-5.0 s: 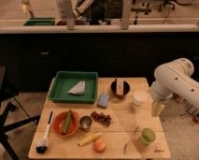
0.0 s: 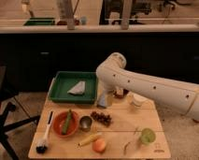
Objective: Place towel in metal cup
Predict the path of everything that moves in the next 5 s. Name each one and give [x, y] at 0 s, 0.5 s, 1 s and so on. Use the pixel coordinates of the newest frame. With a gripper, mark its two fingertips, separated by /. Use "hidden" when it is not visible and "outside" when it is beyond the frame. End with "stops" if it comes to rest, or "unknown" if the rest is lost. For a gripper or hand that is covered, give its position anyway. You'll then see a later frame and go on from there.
robot's right gripper: [109, 106]/[101, 86] [104, 105]/[97, 86] [100, 104]/[94, 85] [98, 103]/[92, 84] [94, 102]/[88, 83] [90, 101]/[85, 82] [89, 101]/[85, 83] [87, 101]/[82, 83] [85, 101]/[80, 85] [86, 98]/[79, 81] [85, 93]/[76, 78]

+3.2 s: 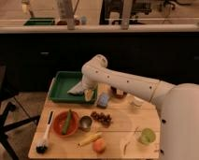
robot's right gripper: [87, 101]/[83, 84] [87, 102]/[82, 84] [86, 101]/[80, 84] [86, 96]/[78, 79] [84, 92]/[74, 77] [83, 91]/[71, 78] [82, 92]/[71, 80] [82, 94]/[71, 83] [83, 96]/[72, 86] [81, 94]/[75, 88] [79, 92]/[77, 89]

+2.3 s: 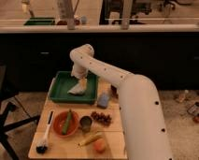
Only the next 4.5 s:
folded light gray towel: [78, 89] [78, 88] [77, 88] [77, 87] [76, 87] [76, 86] [75, 86] [75, 85] stops
robot's right gripper: [83, 91]/[72, 77] [82, 91]/[71, 79] [82, 93]/[71, 82] [83, 95]/[72, 85] [82, 95]/[74, 87] [81, 94]/[76, 89] [78, 89]/[78, 88] [78, 87]/[77, 86] [78, 85]/[77, 84] [79, 83]/[78, 82]

